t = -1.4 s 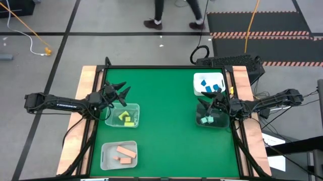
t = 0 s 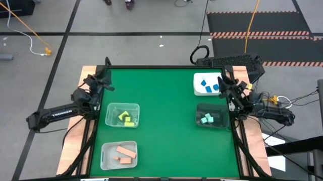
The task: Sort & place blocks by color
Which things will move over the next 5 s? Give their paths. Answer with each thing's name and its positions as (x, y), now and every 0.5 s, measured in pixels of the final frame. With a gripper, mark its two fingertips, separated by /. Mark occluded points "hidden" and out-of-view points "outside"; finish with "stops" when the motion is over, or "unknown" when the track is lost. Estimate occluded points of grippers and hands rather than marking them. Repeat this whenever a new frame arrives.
robot's left gripper: (108, 68)/(112, 71) (94, 62)/(98, 63) (85, 62)/(90, 62) stops
robot's right gripper: (219, 78)/(222, 74) (228, 69)/(232, 68) (231, 67)/(237, 67) stops

